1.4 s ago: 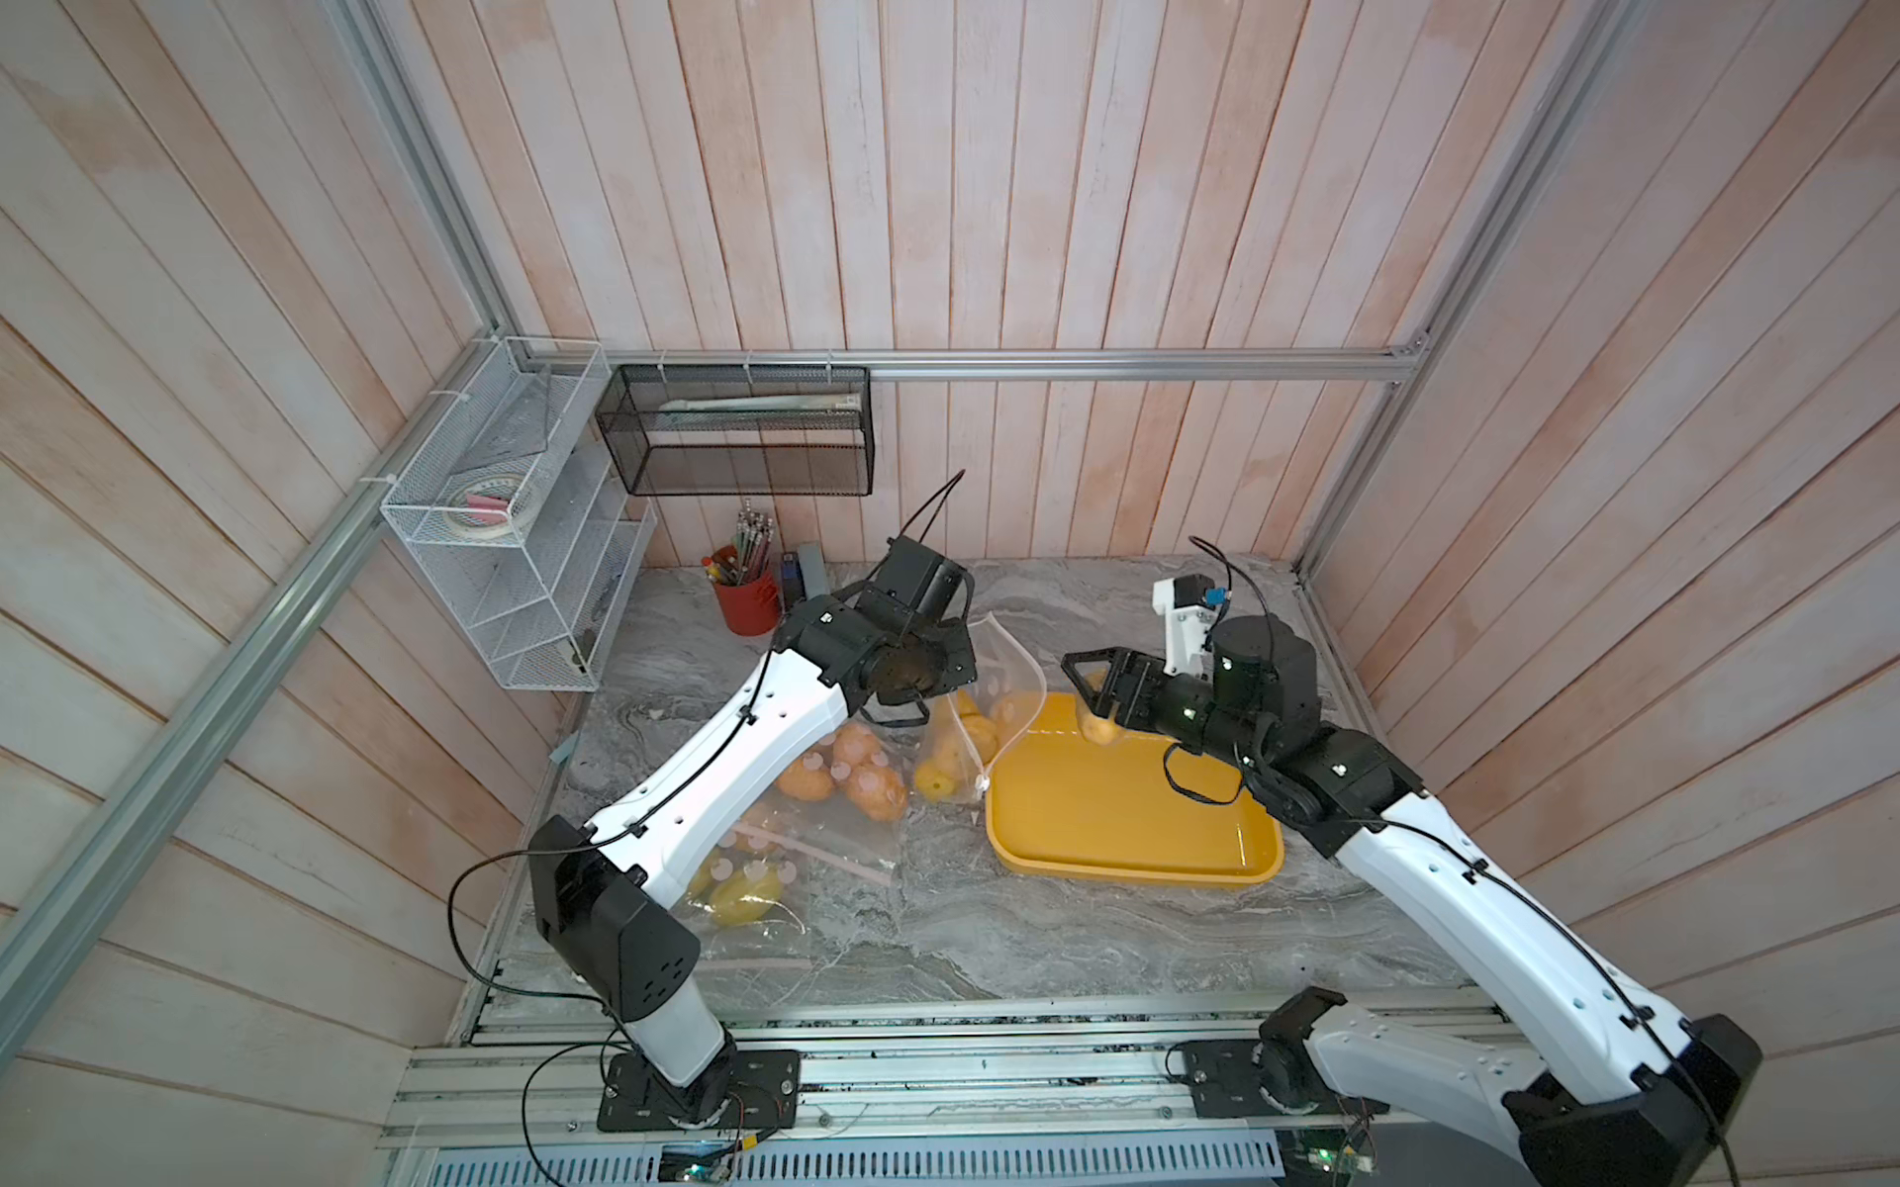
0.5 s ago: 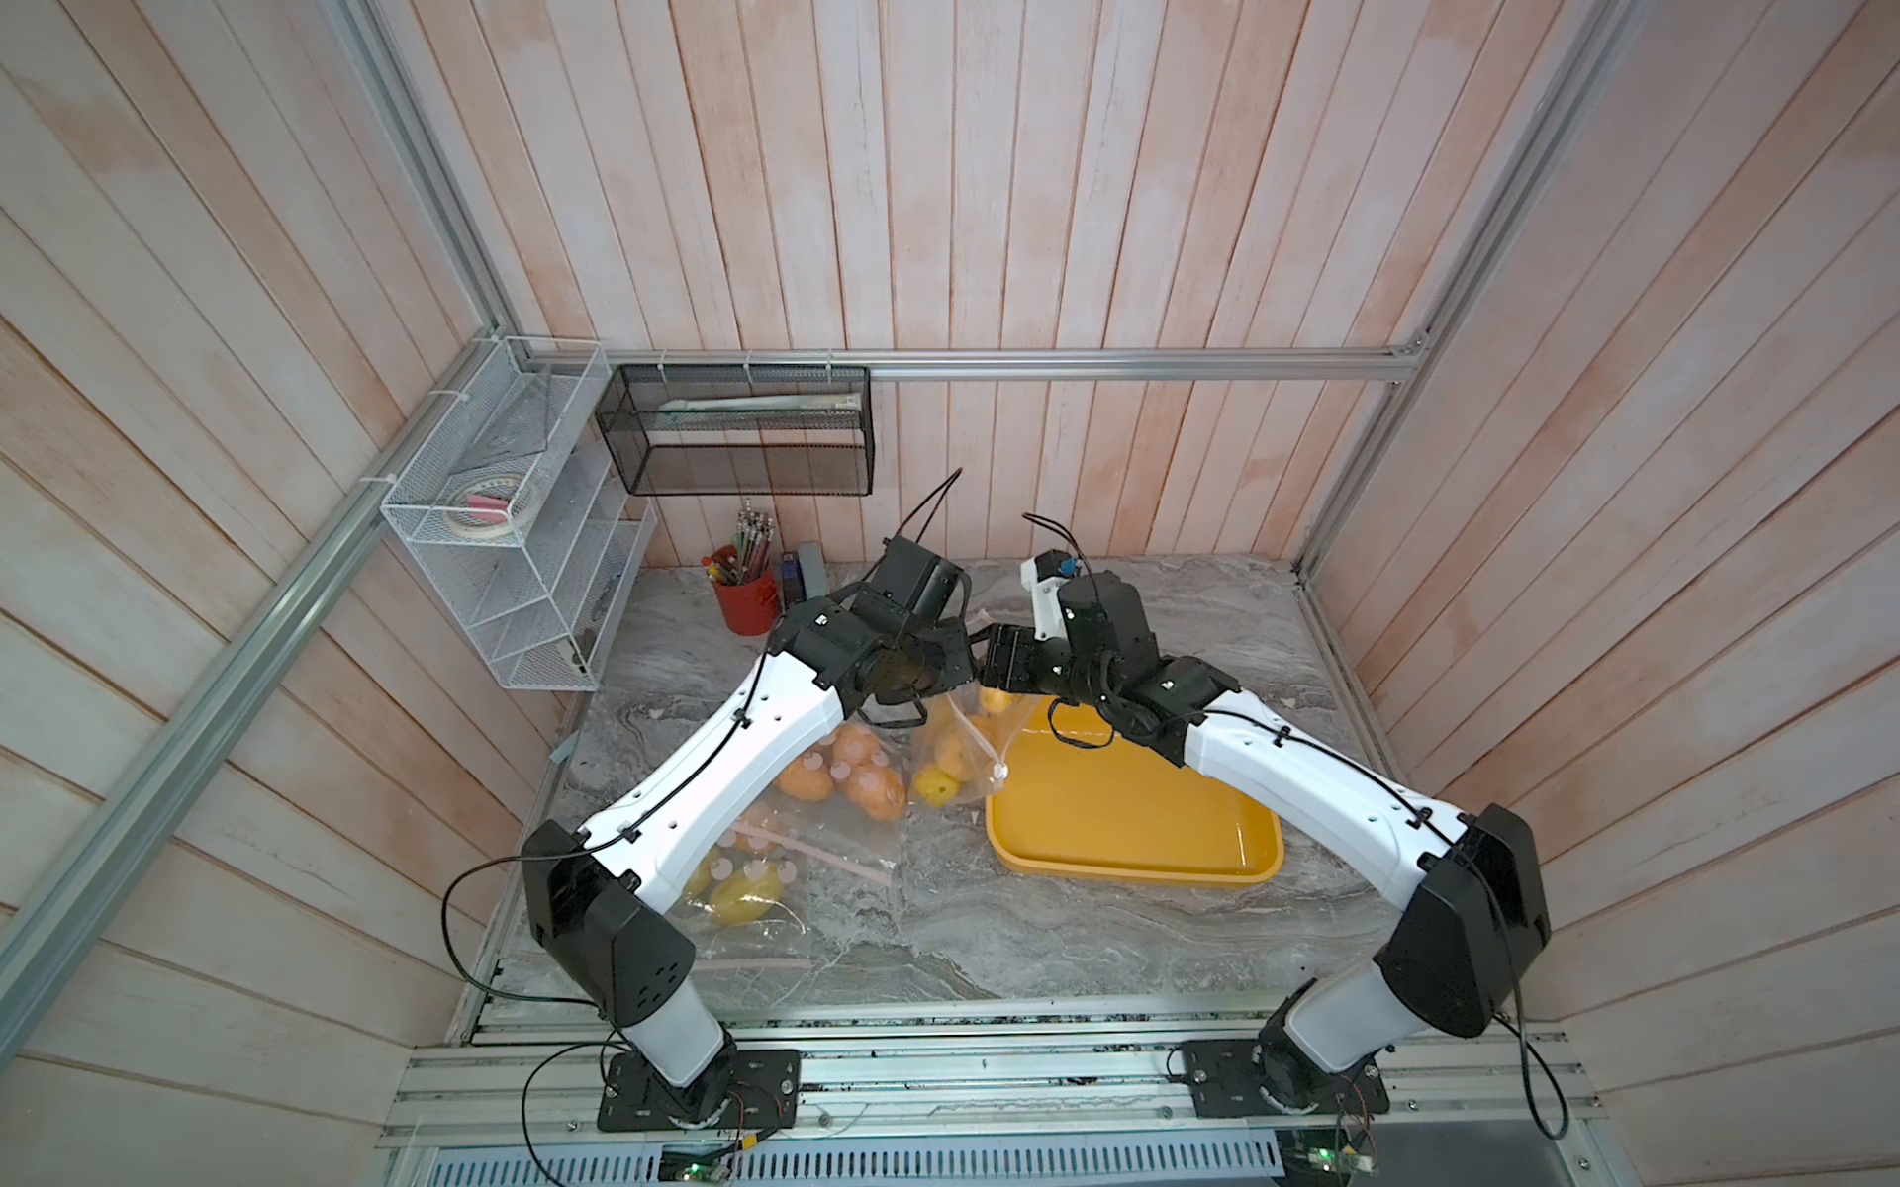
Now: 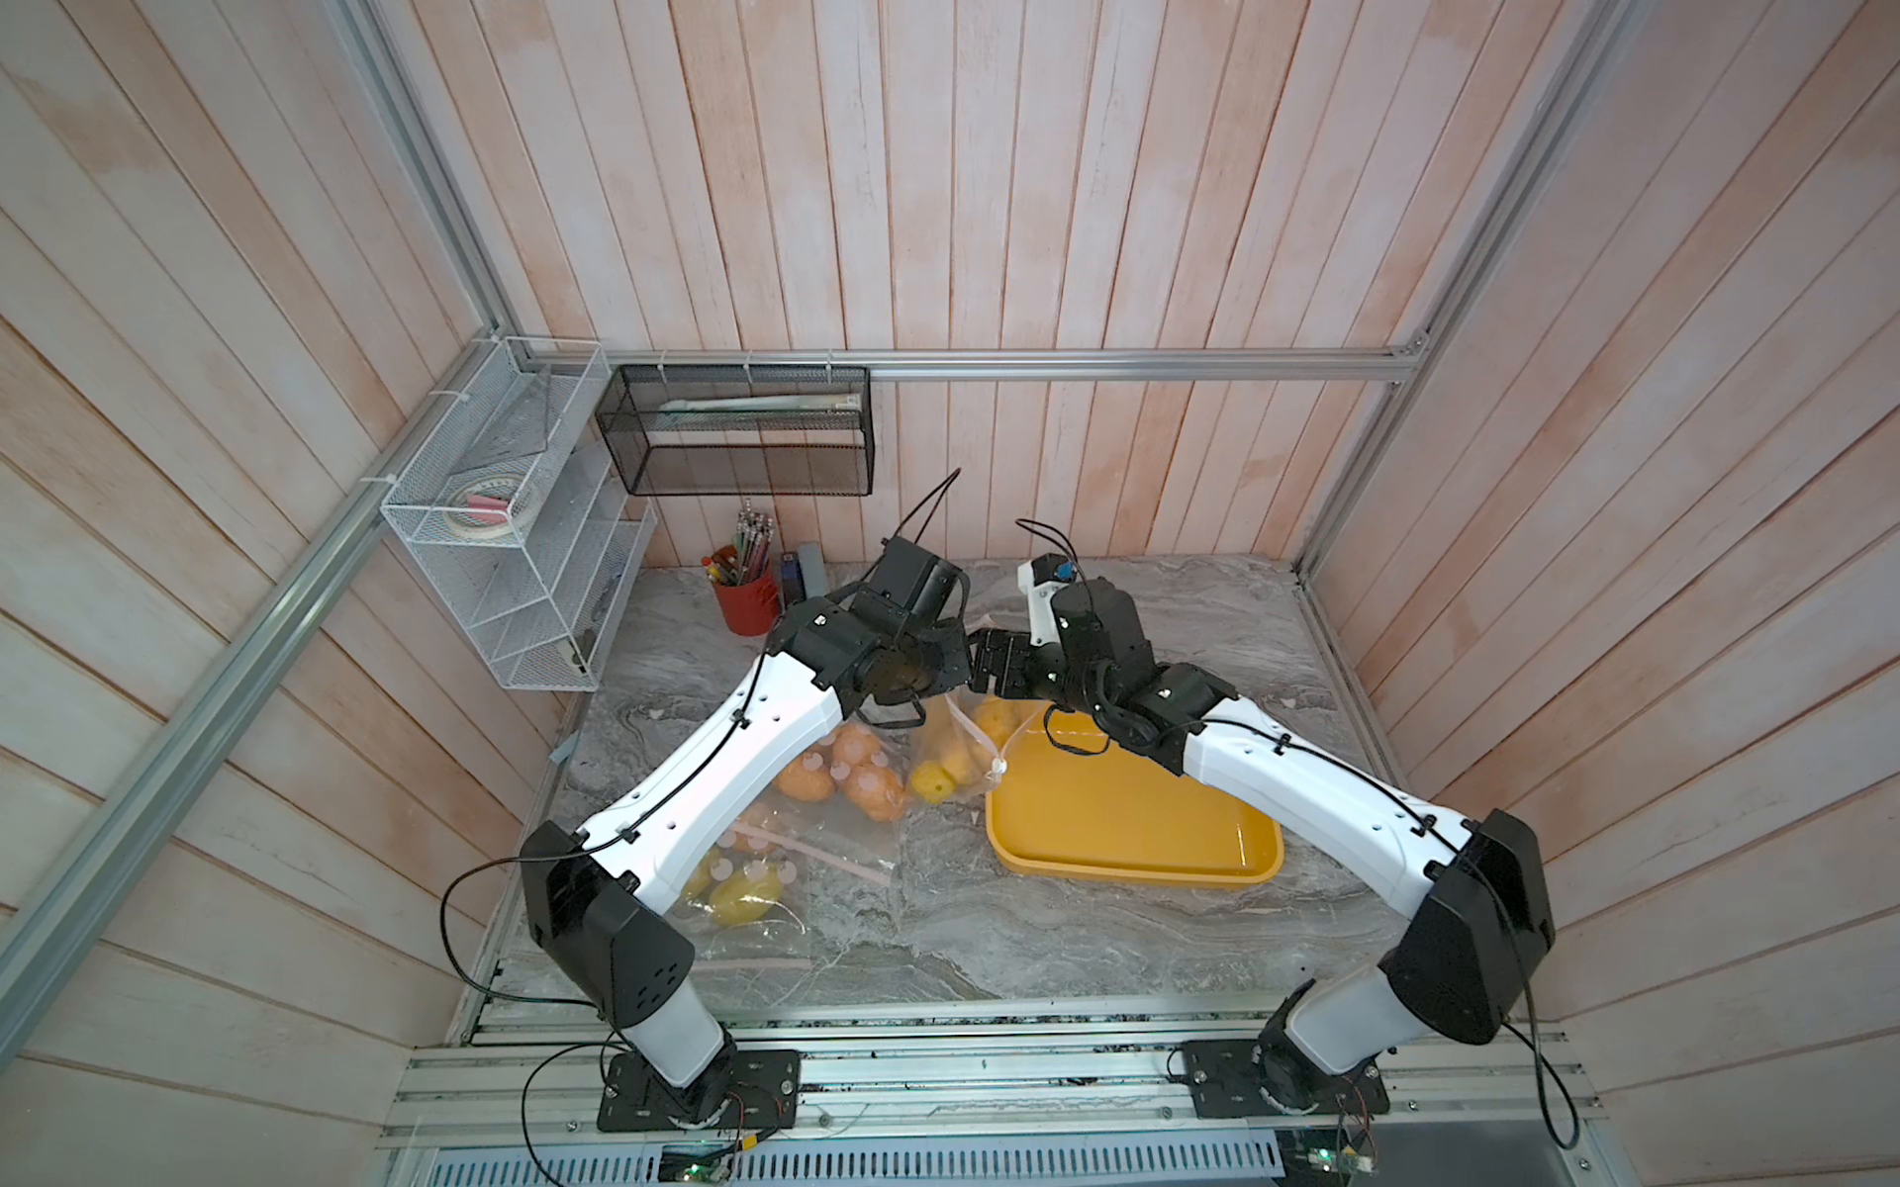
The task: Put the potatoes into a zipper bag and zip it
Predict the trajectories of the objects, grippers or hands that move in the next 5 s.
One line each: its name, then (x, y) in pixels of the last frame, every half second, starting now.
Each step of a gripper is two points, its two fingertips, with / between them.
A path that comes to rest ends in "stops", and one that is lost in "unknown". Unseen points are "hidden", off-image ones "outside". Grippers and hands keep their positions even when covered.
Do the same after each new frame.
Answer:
yellow potato: (989, 709) (989, 705) (989, 700) (985, 697) (977, 697) (964, 694) (951, 691) (941, 691) stops
zipper bag with yellow potatoes: (959, 727) (965, 717) (970, 706) (971, 699) (965, 697) (952, 694) (940, 691) (935, 691) (935, 692) (932, 697) (935, 709)
robot's left gripper: (951, 667)/(952, 666) (947, 664)/(948, 664) (945, 668)/(946, 667) (941, 664)/(942, 664) (937, 664)/(938, 663) (901, 664)/(902, 663) (893, 663)/(894, 662) (894, 662)/(895, 662) (896, 663)/(897, 663) (894, 664)/(895, 663) (886, 681)/(919, 661)
robot's right gripper: (950, 648)/(1006, 652) (1018, 652)/(1075, 658) (1030, 705)/(1049, 708) (1036, 665)/(1037, 665) (1007, 665)/(1008, 665) (986, 686)/(1038, 676) (979, 794)/(1017, 760) (951, 773)/(979, 744) (949, 755)/(965, 739) (955, 743)/(956, 742) (958, 740)/(958, 740)

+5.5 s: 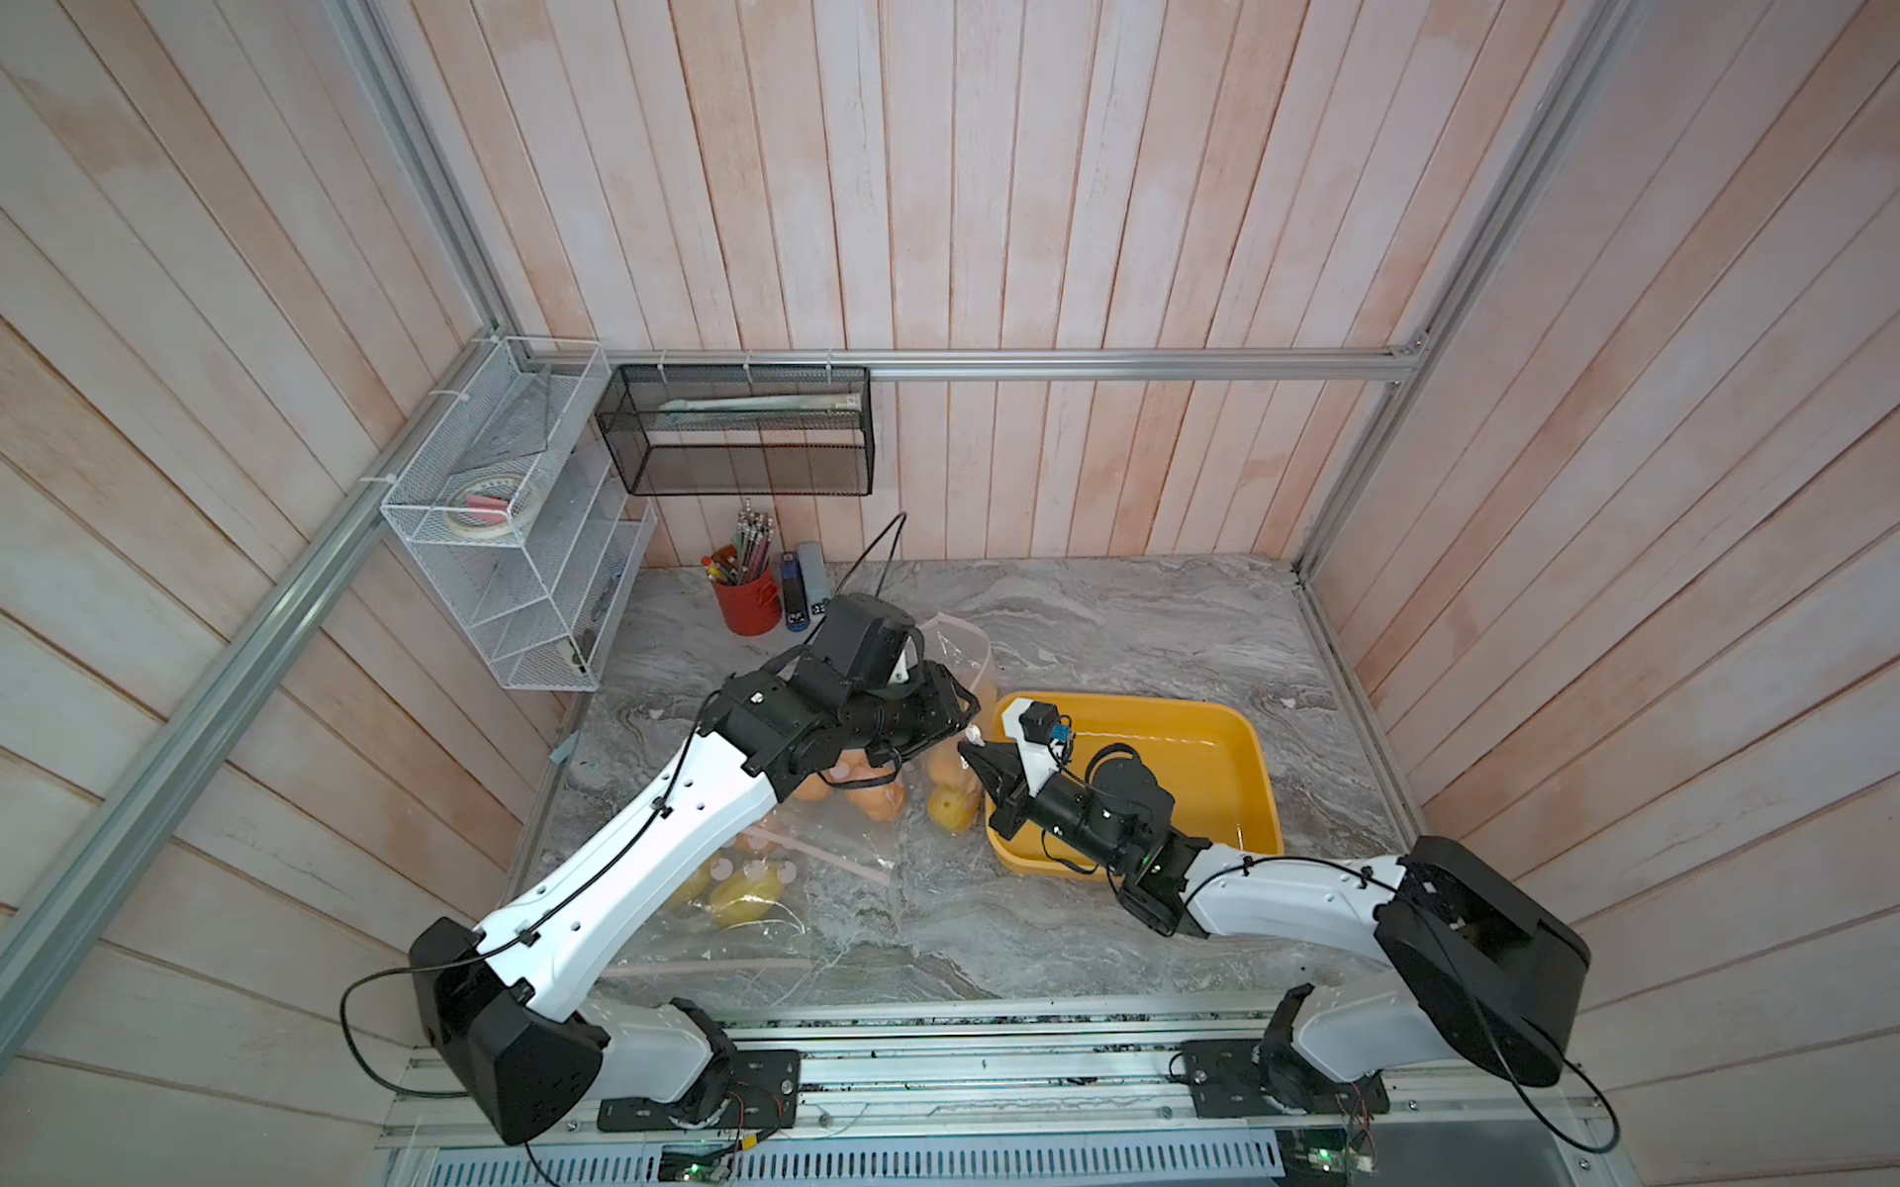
yellow potato: (941, 700) (941, 703) (940, 704) (937, 712) (931, 739) (920, 757) (915, 768) stops
zipper bag with yellow potatoes: (950, 727) (950, 727) (950, 728) (950, 735) (947, 761) (947, 789) (944, 795) (946, 795) (941, 794) (940, 800) (939, 809)
robot's left gripper: (948, 724)/(979, 706) (958, 736)/(982, 723) (968, 733)/(977, 728) (963, 737)/(972, 732) (948, 723)/(956, 719) (903, 702)/(911, 697) (864, 690)/(872, 685) (826, 677)/(827, 677) (819, 675)/(849, 649) (844, 695)/(874, 670) (884, 703)/(916, 683)
robot's right gripper: (959, 746)/(960, 745) (959, 746)/(960, 745) (958, 748)/(959, 747) (957, 756)/(958, 755) (970, 770)/(971, 770) (982, 795)/(983, 795) (998, 809)/(999, 808) (994, 807)/(994, 806) (964, 786)/(965, 786) (964, 804)/(965, 803) (962, 822)/(962, 821)

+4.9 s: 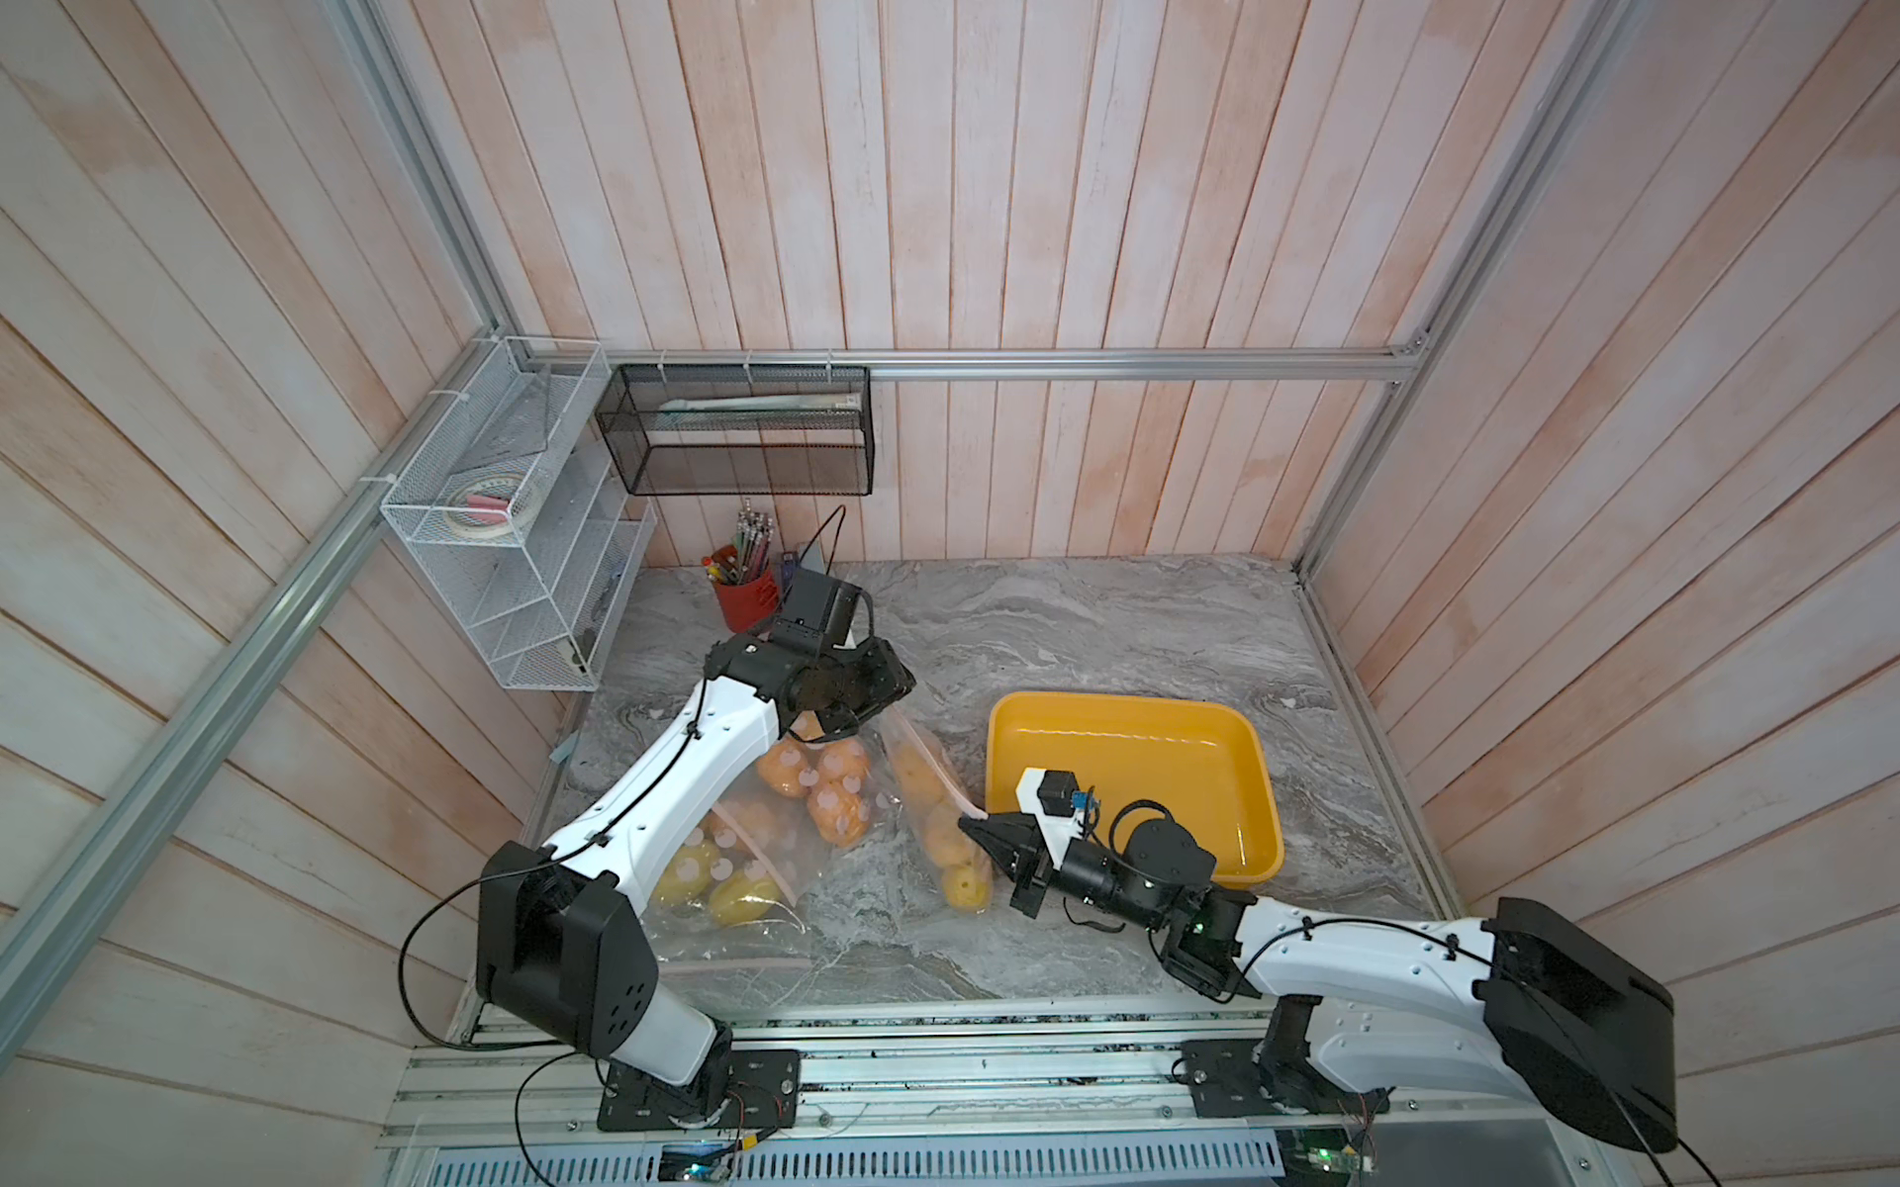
yellow potato: (917, 775) (926, 780) (928, 785) (923, 786) (911, 780) (855, 694) (838, 671) (830, 661) (819, 677) stops
zipper bag with yellow potatoes: (938, 807) (944, 816) (946, 820) (943, 819) (935, 813) (893, 715) (882, 680) (865, 672) (845, 697) (831, 711) (828, 712)
robot's left gripper: (881, 702)/(914, 681) (887, 716)/(908, 703) (895, 712)/(899, 710) (868, 707)/(872, 704) (851, 702)/(855, 700) (788, 633)/(793, 629) (797, 599)/(801, 595) (784, 596)/(793, 588) (702, 630)/(760, 575) (650, 731)/(717, 687) (625, 783)/(699, 745)
robot's right gripper: (960, 821)/(961, 820) (962, 823)/(963, 822) (965, 823)/(966, 822) (967, 825)/(968, 823) (973, 827)/(973, 826) (973, 710)/(974, 709) (970, 656)/(971, 656) (960, 660)/(968, 656) (1029, 633)/(1066, 622) (1211, 679)/(1278, 708) (1212, 738)/(1293, 749)

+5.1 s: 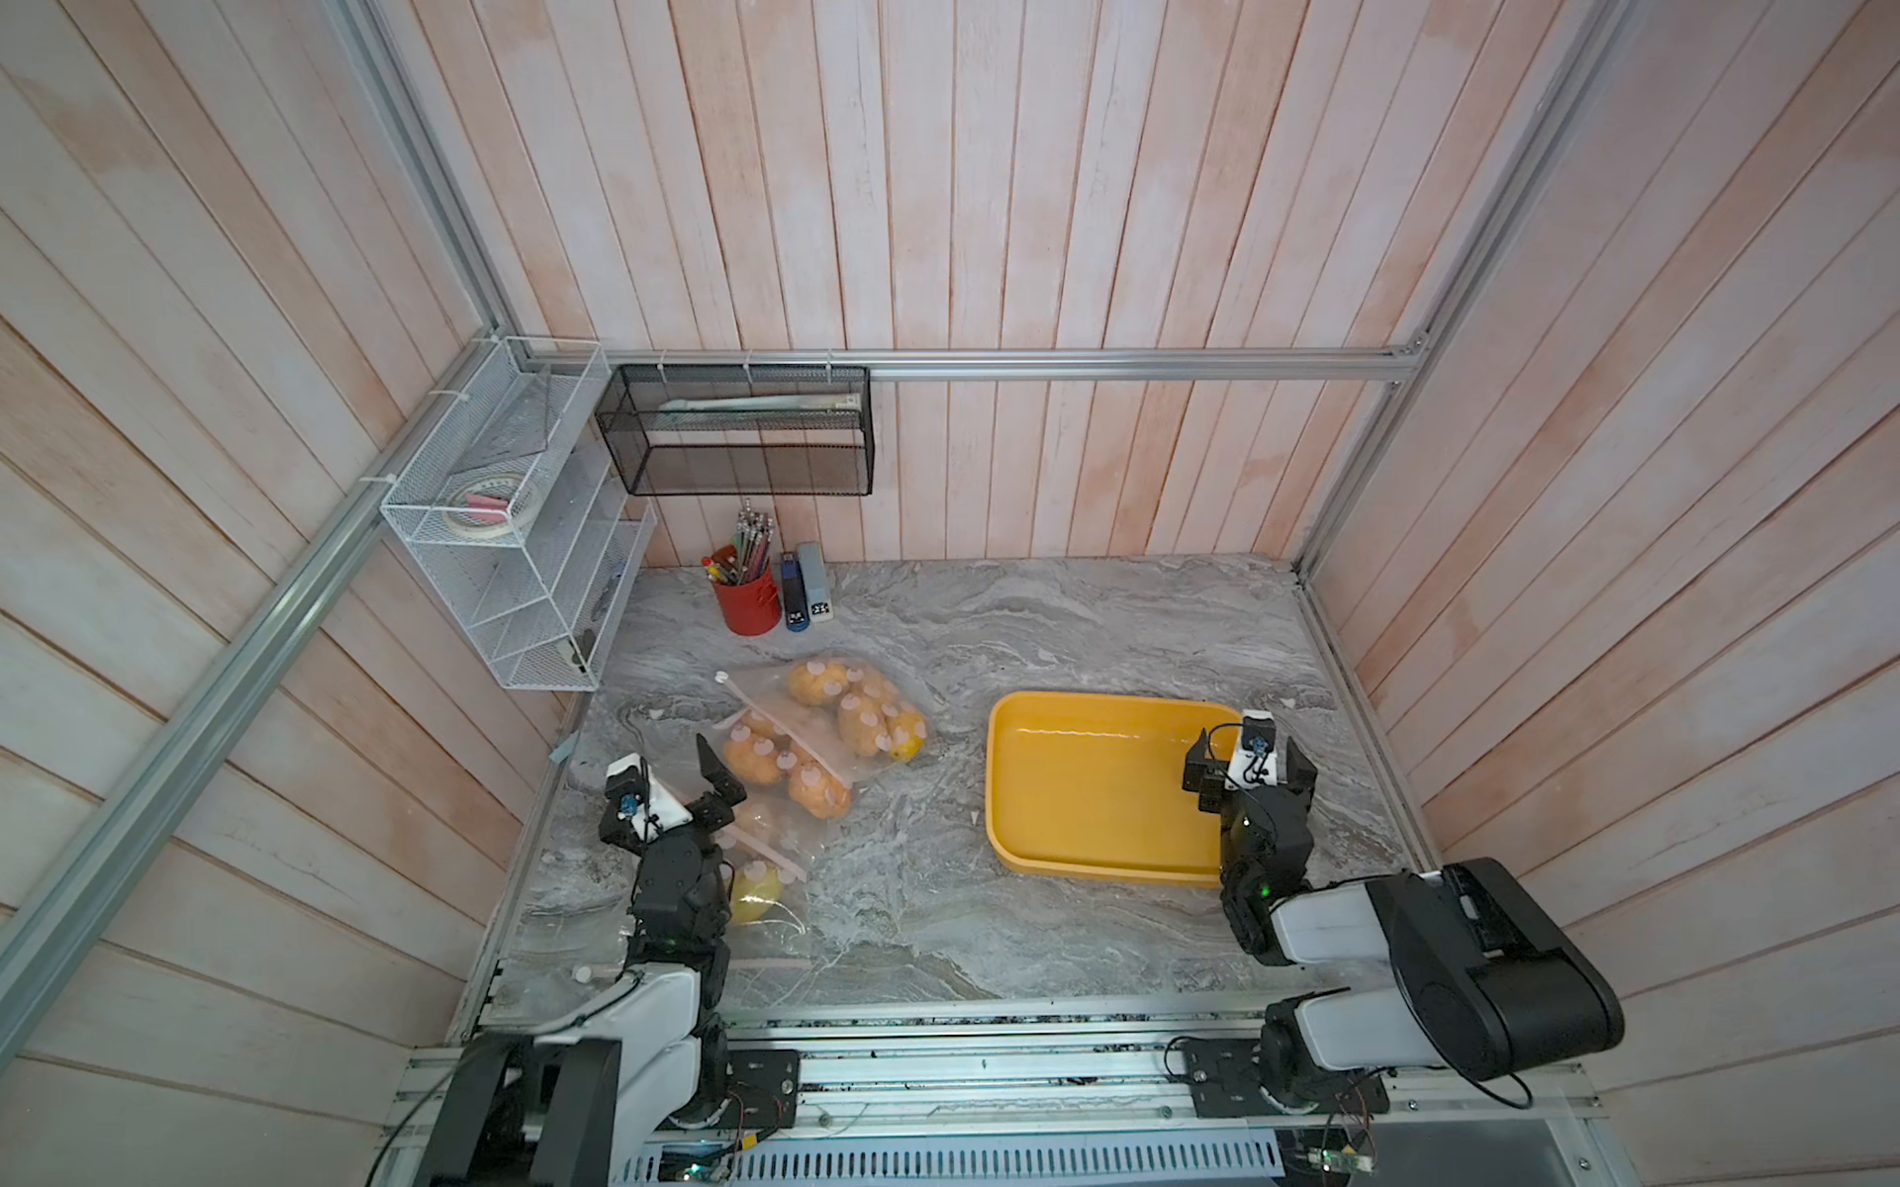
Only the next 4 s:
robot's left gripper: (625, 776)/(699, 739) (649, 759)/(725, 735) (672, 742)/(748, 728) (676, 730)/(752, 717) stops

